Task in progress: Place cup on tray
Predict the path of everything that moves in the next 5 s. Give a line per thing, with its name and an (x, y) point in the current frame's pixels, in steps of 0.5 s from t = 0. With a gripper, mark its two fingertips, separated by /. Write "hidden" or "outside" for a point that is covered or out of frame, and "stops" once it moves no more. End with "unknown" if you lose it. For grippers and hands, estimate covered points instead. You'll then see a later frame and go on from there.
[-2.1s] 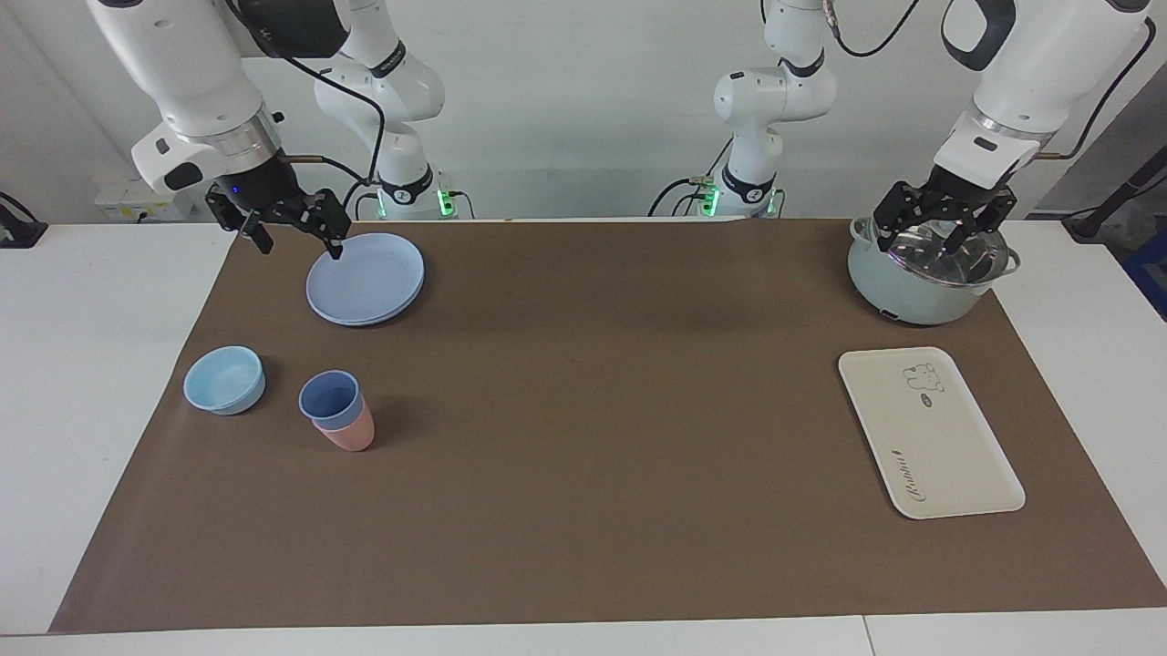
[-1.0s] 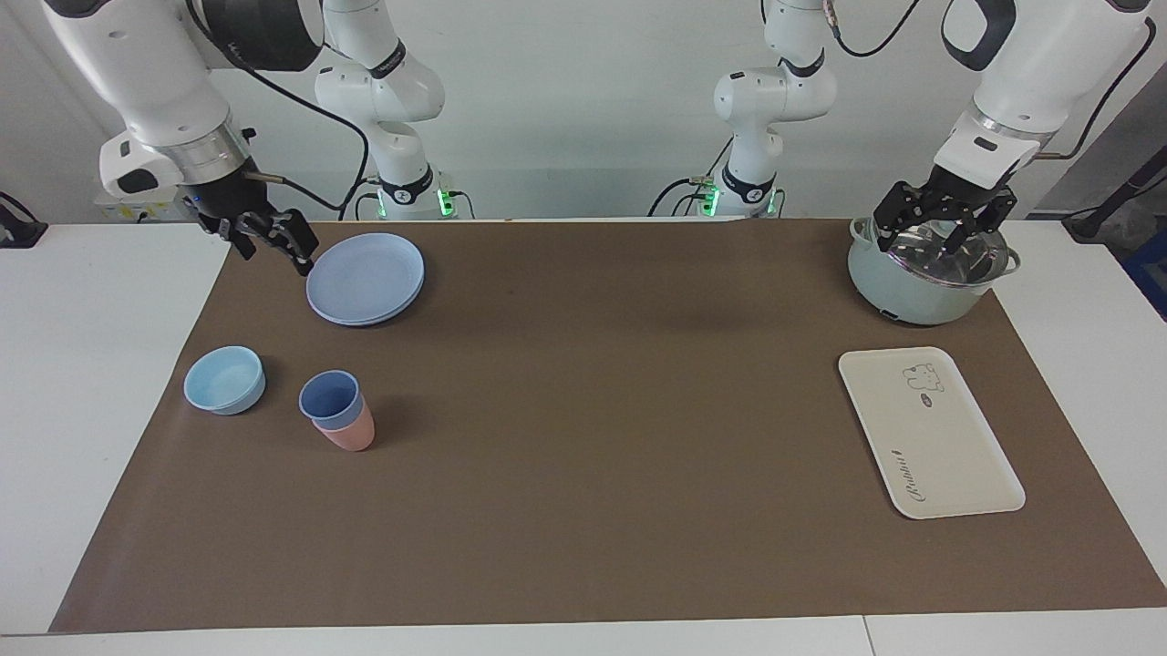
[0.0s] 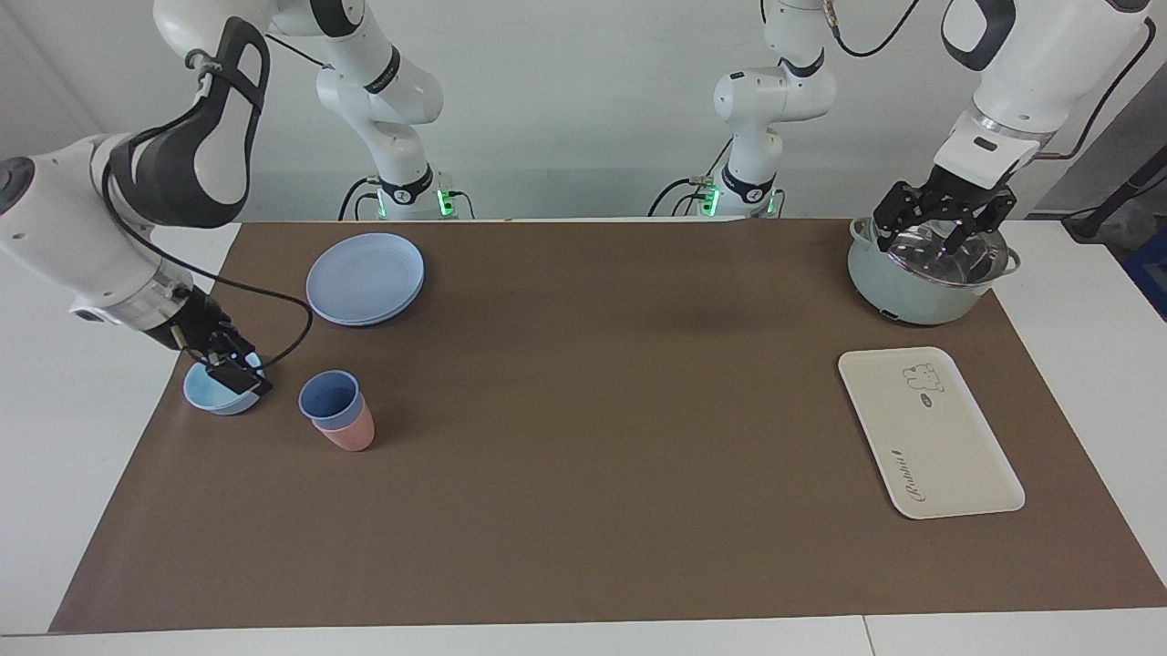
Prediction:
blue cup: (336, 405) (336, 405) (338, 404) (340, 403) (348, 401) (361, 398) (408, 382) (552, 331) (594, 312) stops
pink cup: (343, 419) (343, 419) (345, 418) (348, 417) (354, 416) (365, 414) (411, 402) (545, 358) (579, 337) stops
robot's left gripper: (886, 246)/(948, 247) (886, 246)/(948, 247) (886, 246)/(948, 247) (886, 246)/(948, 247) (886, 246)/(948, 247) (886, 246)/(948, 247) (886, 246)/(948, 247) (845, 251)/(908, 254) (680, 267)/(730, 265) (617, 286)/(649, 284) (610, 309)/(625, 308)
robot's right gripper: (261, 383)/(270, 422) (283, 421)/(288, 463) (315, 426)/(318, 470) (336, 411)/(338, 456) (352, 401)/(354, 446) (372, 396)/(374, 437) (443, 377)/(451, 414) (548, 337)/(556, 376) (579, 316)/(591, 353) stops

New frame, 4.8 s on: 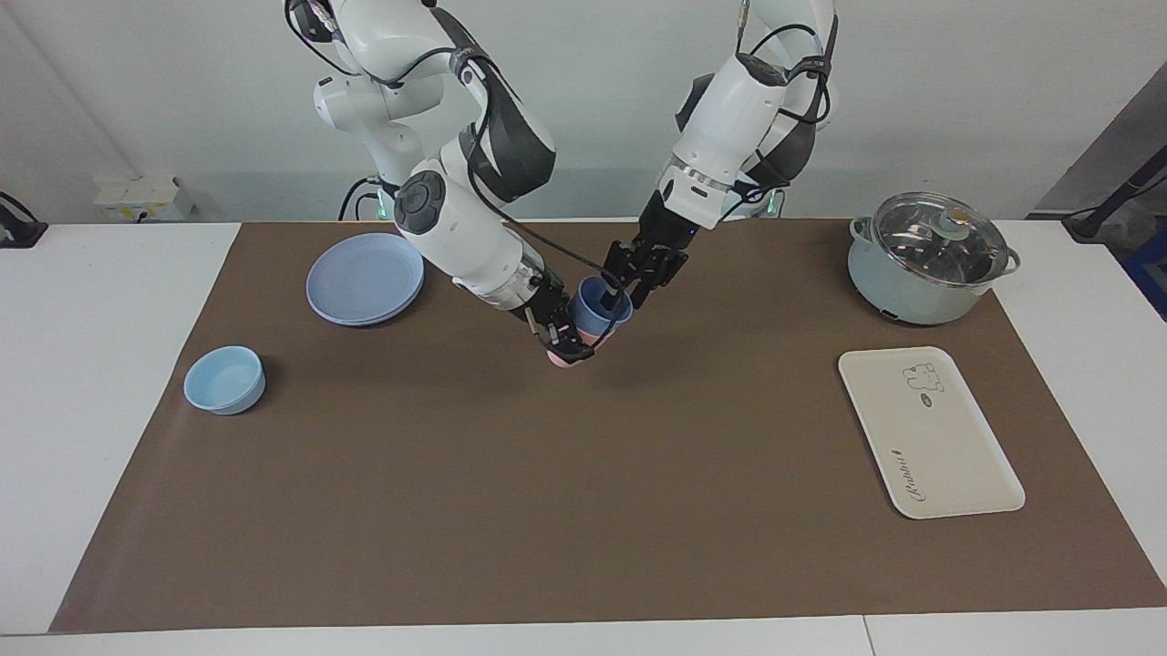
blue cup: (596, 312) (598, 310) (698, 263) (838, 305) (927, 371) (936, 393) stops
pink cup: (576, 337) (574, 341) (559, 349) (487, 372) (399, 390) (354, 396) (349, 404) (345, 409) stops
robot's left gripper: (608, 305)/(634, 304) (619, 309)/(620, 309) (694, 235)/(696, 235) (879, 294)/(881, 294) (968, 374)/(970, 374) (960, 387)/(964, 387) (964, 358)/(1016, 363) (901, 293)/(964, 299) (872, 263)/(933, 267) (879, 234)/(942, 239) (874, 233)/(937, 237)
robot's right gripper: (577, 316)/(588, 354) (574, 320)/(585, 358) (569, 326)/(578, 364) (500, 358)/(497, 400) (399, 378)/(383, 421) (369, 383)/(352, 424) (367, 391)/(350, 430) (363, 391)/(342, 436) (333, 385)/(312, 428) (307, 350)/(303, 387) (331, 323)/(375, 336)

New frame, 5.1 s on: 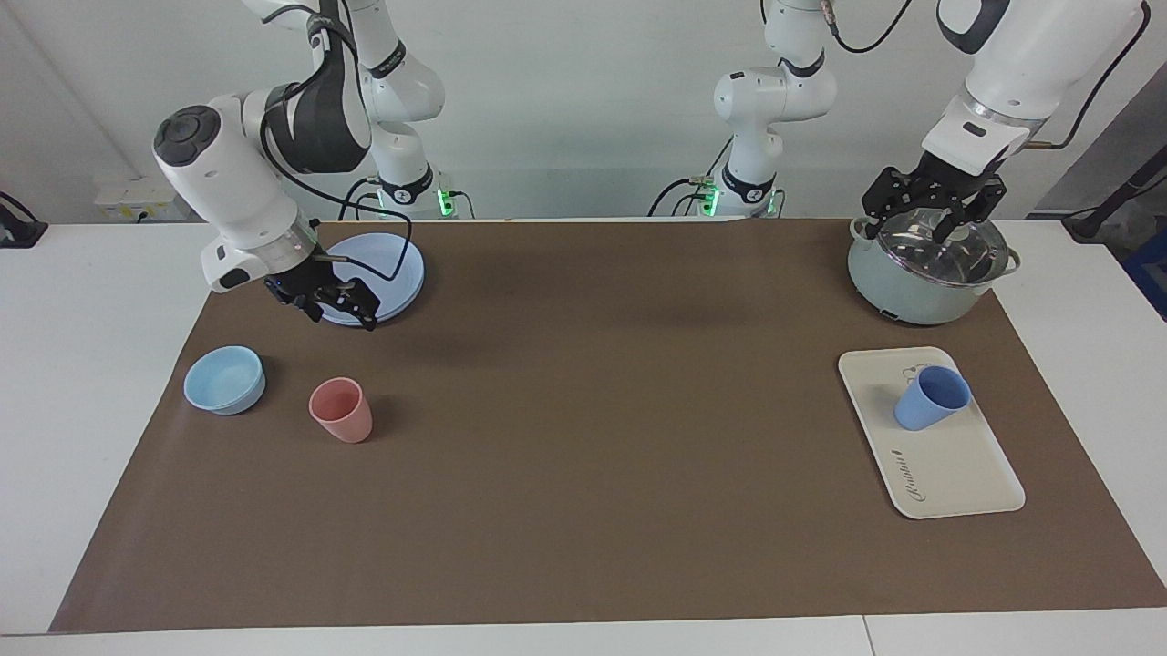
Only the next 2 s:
robot's right gripper: (324, 319)/(373, 327) (279, 275)/(339, 280) (282, 241)/(346, 245) stops

